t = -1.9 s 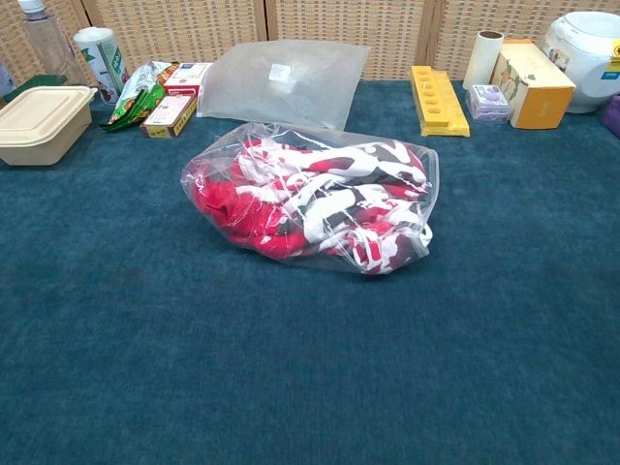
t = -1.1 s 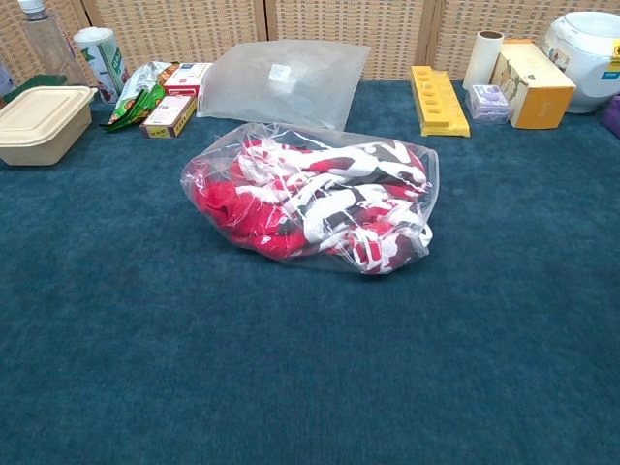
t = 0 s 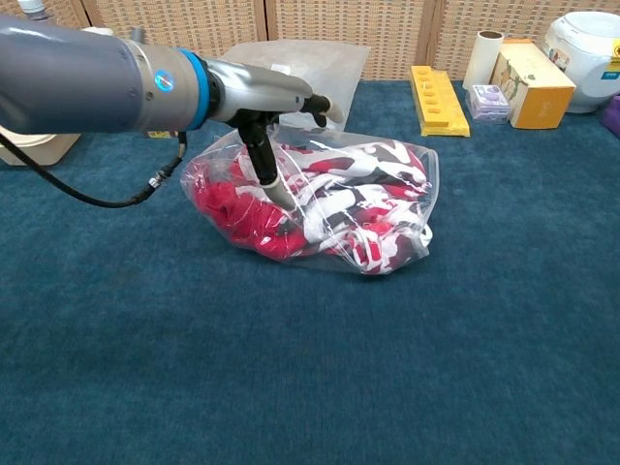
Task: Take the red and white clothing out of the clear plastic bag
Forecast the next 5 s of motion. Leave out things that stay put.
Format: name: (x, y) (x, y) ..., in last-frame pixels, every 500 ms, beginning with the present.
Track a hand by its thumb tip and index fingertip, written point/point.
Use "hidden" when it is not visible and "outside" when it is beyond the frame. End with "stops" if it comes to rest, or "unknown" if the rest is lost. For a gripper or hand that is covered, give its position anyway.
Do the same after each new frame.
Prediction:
clear plastic bag: (313, 197) (321, 212) (327, 212) (325, 195) (303, 126) (339, 133) (388, 129) (427, 132) (445, 140) (446, 152) (447, 163)
red and white camouflage clothing: (318, 201) (325, 212) (332, 213) (327, 201) (320, 134) (358, 142) (402, 139) (435, 143) (449, 148) (453, 159) (457, 170)
left robot hand: (294, 207)/(342, 119) (321, 251)/(365, 171) (342, 237)/(371, 169) (348, 200)/(359, 155) (320, 135)/(312, 82) (353, 143)/(337, 88) (396, 139)/(377, 82) (436, 139)/(416, 80) (456, 147)/(428, 87) (457, 159)/(424, 99) (450, 172)/(421, 113)
right robot hand: outside outside outside outside outside outside outside (565, 130)/(544, 39) (562, 125)/(539, 47) (559, 120)/(542, 68) (551, 122)/(543, 80)

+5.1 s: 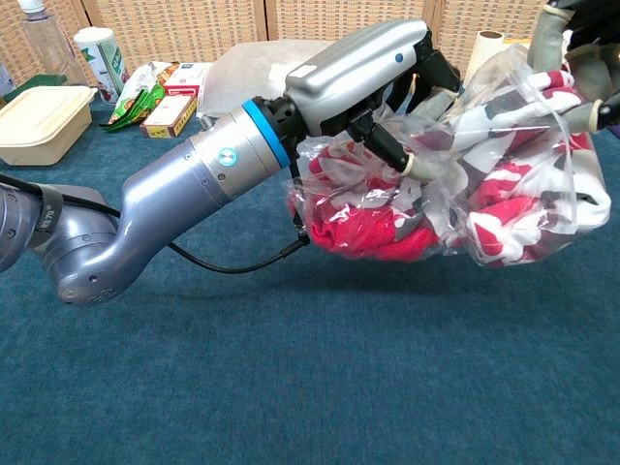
clear plastic bag: (448, 165) (449, 180) (440, 218) (413, 238) (377, 244) (362, 247) (355, 245) (292, 226) (208, 201) (189, 196) (182, 214)
red and white camouflage clothing: (457, 171) (458, 191) (444, 224) (416, 241) (382, 247) (368, 250) (363, 248) (382, 233) (436, 217) (464, 223) (470, 225)
left robot hand: (448, 174)/(420, 116) (421, 175)/(503, 70) (284, 148)/(356, 27) (212, 157)/(280, 52) (232, 196)/(301, 126) (252, 210)/(309, 166) (250, 199)/(282, 170) (180, 175)/(201, 152) (87, 144)/(110, 108) (63, 143)/(104, 74) outside
right robot hand: (549, 122)/(542, 81) (545, 139)/(543, 96) (538, 172)/(534, 131) (507, 194)/(498, 154) (470, 201)/(461, 163) (460, 206)/(452, 168) (465, 206)/(458, 170) (493, 192)/(489, 156) (550, 170)/(538, 116) (591, 169)/(558, 68) outside

